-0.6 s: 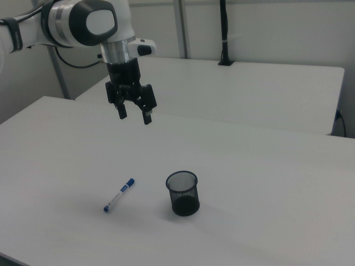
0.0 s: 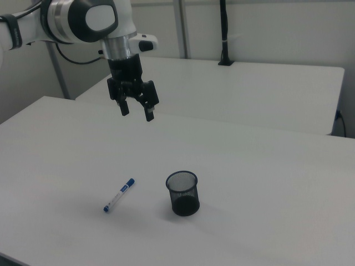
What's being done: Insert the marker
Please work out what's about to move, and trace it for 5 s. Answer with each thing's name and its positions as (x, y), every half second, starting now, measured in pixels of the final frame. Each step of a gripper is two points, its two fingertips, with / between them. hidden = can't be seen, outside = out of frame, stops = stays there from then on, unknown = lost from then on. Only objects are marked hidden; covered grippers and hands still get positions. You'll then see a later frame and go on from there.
blue and white marker: (119, 195) (119, 195) (119, 195) (119, 195) (119, 195) (119, 195) (119, 195) (126, 186) (156, 152) (185, 119) (184, 141)
gripper: (150, 120)/(128, 115) (148, 120)/(126, 114) (147, 123)/(125, 116) (142, 141)/(120, 133) (129, 174)/(111, 170) (135, 189)/(122, 186) (133, 187)/(128, 186) (131, 174)/(127, 173) (147, 126)/(142, 124) (198, 103)/(194, 101) (209, 128)/(204, 126)

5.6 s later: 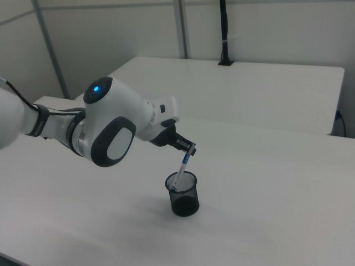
blue and white marker: (183, 168) (184, 166) (185, 163) (186, 167) (186, 185) (186, 188) stops
gripper: (194, 152)/(189, 150) (195, 146)/(191, 143) (196, 143)/(191, 141) (195, 146)/(189, 143) (200, 145)/(183, 137) (200, 140)/(179, 129) (198, 140)/(178, 128) (191, 138)/(172, 125) (138, 115)/(118, 104) (137, 112)/(115, 104) (145, 114)/(122, 106)

